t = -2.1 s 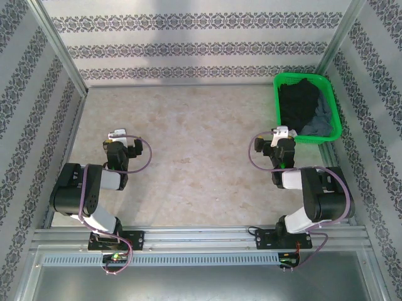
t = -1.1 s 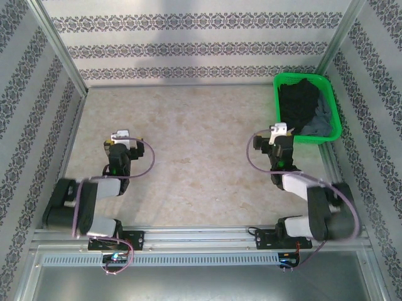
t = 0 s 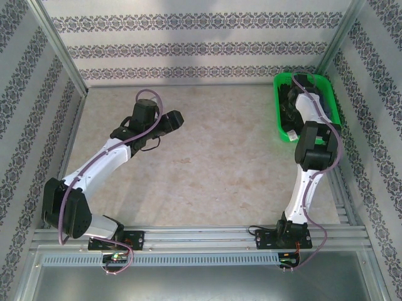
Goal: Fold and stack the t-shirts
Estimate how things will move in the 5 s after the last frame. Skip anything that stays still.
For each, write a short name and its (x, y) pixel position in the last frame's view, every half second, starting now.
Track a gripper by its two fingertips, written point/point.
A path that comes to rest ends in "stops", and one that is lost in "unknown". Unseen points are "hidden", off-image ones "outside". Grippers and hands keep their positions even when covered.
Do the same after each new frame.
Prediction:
black t-shirt: (298, 105) (293, 100) (280, 99) (217, 123) (188, 138) (186, 139) (179, 140) (164, 141) (162, 134) (161, 107) (168, 65)
robot's left gripper: (149, 121)/(165, 117) (150, 120)/(160, 118) (148, 121)/(157, 119) (107, 126)/(120, 122) (85, 156)/(103, 146) (97, 152)/(108, 144) (104, 148)/(104, 148) (85, 132)/(85, 131) (89, 100)/(89, 100) (85, 68)/(85, 67) (55, 51)/(56, 51)
robot's right gripper: (289, 109)/(297, 121) (291, 114)/(291, 115) (285, 52)/(285, 53) (167, 92)/(172, 94) (192, 108)/(206, 112) (220, 111)/(233, 117) (234, 106)/(245, 113) (234, 124)/(243, 132) (219, 118)/(225, 123) (228, 86)/(228, 86) (259, 70)/(260, 70)

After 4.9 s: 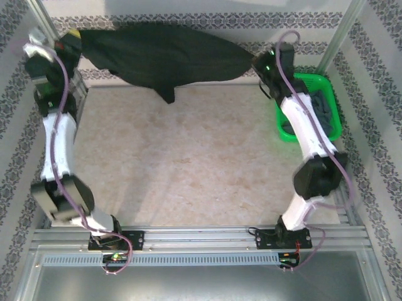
black t-shirt: (166, 56) (182, 122) (178, 125) (180, 126) (181, 126) (185, 131) stops
robot's left gripper: (54, 35)/(54, 35) (99, 146)/(99, 146) (99, 151)/(99, 151) (99, 153)/(99, 153) (99, 152)/(99, 152) (99, 156)/(99, 156) (101, 163)/(101, 163) stops
robot's right gripper: (257, 59)/(258, 59) (250, 134)/(257, 142) (224, 110)/(230, 118) (221, 111)/(227, 118) (223, 117)/(223, 117) (241, 122)/(241, 122) (250, 164)/(253, 165) (243, 142)/(248, 149) (244, 149)/(247, 158) (244, 150)/(246, 158) (248, 146)/(248, 147)

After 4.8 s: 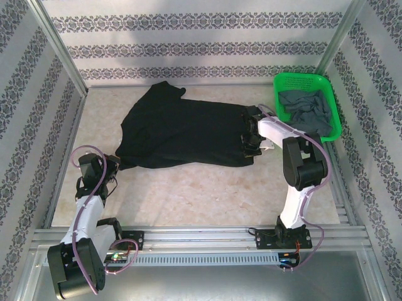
black t-shirt: (186, 130) (187, 130) (194, 139) (194, 139) (194, 139) (194, 139) (193, 134) (190, 123) (186, 126) (182, 128) (183, 131)
robot's left gripper: (100, 164)/(100, 164) (100, 164)/(100, 164) (101, 164)/(101, 164) (102, 164)/(102, 164) (102, 164)/(102, 164) (103, 164)/(103, 164) (103, 163)/(104, 163) (84, 108)/(84, 108) (41, 67)/(41, 67) (75, 65)/(75, 64) (59, 21)/(59, 20)
robot's right gripper: (246, 152)/(246, 153) (251, 152)/(251, 153) (256, 190)/(259, 195) (251, 180)/(253, 187) (250, 178)/(251, 184) (250, 182)/(250, 183) (253, 155)/(253, 156) (260, 92)/(260, 93) (302, 55)/(302, 55) (275, 48)/(275, 48) (279, 4)/(279, 4)

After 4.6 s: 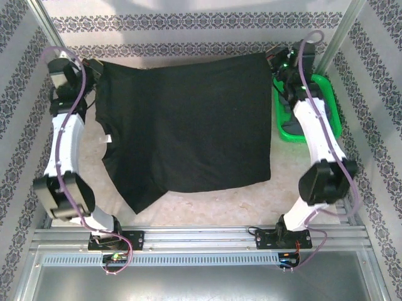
black t-shirt: (182, 129) (183, 132) (185, 135) (186, 137) (186, 138) (186, 139) (188, 135) stops
robot's left gripper: (79, 68)/(79, 68) (52, 12)/(52, 12) (77, 129)/(80, 123) (90, 171)/(95, 160) (101, 163)/(105, 156) (111, 151)/(117, 145) (111, 137)/(120, 130) (109, 166)/(119, 158) (124, 177)/(135, 169) (134, 178)/(140, 173) (143, 172)/(143, 172)
robot's right gripper: (272, 50)/(272, 50) outside (278, 103)/(278, 104) (272, 141)/(278, 151) (239, 155)/(245, 160) (240, 143)/(246, 149) (241, 122)/(248, 129) (230, 106)/(239, 113) (218, 132)/(227, 139) (213, 133)/(220, 141) (214, 131)/(221, 138)

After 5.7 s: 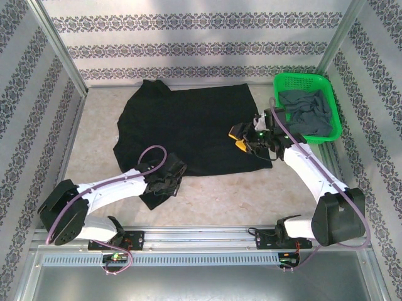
black t-shirt: (186, 137) (186, 138) (186, 138) (186, 138) (183, 139) (180, 142) (180, 142) (179, 142) (179, 143) (178, 144) (179, 147)
robot's left gripper: (164, 172)/(164, 171) (150, 184)/(156, 175) (106, 180)/(112, 173) (103, 182)/(110, 175) (103, 179)/(103, 178) (94, 185)/(100, 180) (105, 202)/(115, 196) (114, 209)/(117, 208) (113, 205)/(113, 205) (111, 207)/(111, 207) (106, 201)/(106, 201)
robot's right gripper: (230, 134)/(236, 142) (236, 146)/(243, 154) (245, 152)/(252, 159) (256, 154)/(263, 162) (257, 158)/(260, 162) (258, 167)/(262, 172) (258, 165)/(265, 171) (260, 168)/(267, 175) (263, 177)/(268, 183) (261, 176)/(263, 179) (263, 180)/(264, 181)

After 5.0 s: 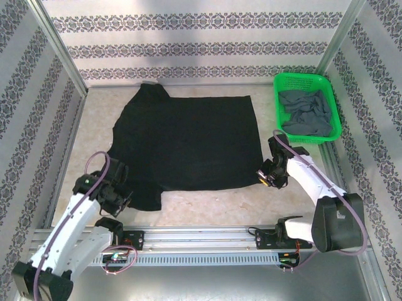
black t-shirt: (179, 147) (183, 134) (183, 130) (183, 128) (183, 127) (183, 127) (182, 136) (180, 148) (180, 158) (180, 164) (180, 164)
robot's left gripper: (106, 201)/(106, 201) (108, 146)/(108, 146) (108, 125)/(109, 125) (105, 125)/(106, 125) (105, 127)/(111, 124) (97, 155)/(105, 150) (102, 164)/(106, 161) (92, 199)/(96, 194) (82, 198)/(91, 189) (114, 186)/(121, 175) (121, 188)/(127, 178)
robot's right gripper: (263, 180)/(264, 181) (258, 159)/(258, 159) (257, 144)/(258, 144) (260, 137)/(260, 137) (255, 130)/(258, 134) (255, 142)/(260, 147) (250, 151)/(254, 155) (253, 180)/(258, 184) (246, 177)/(256, 183) (210, 152)/(219, 157) (209, 146)/(217, 152)

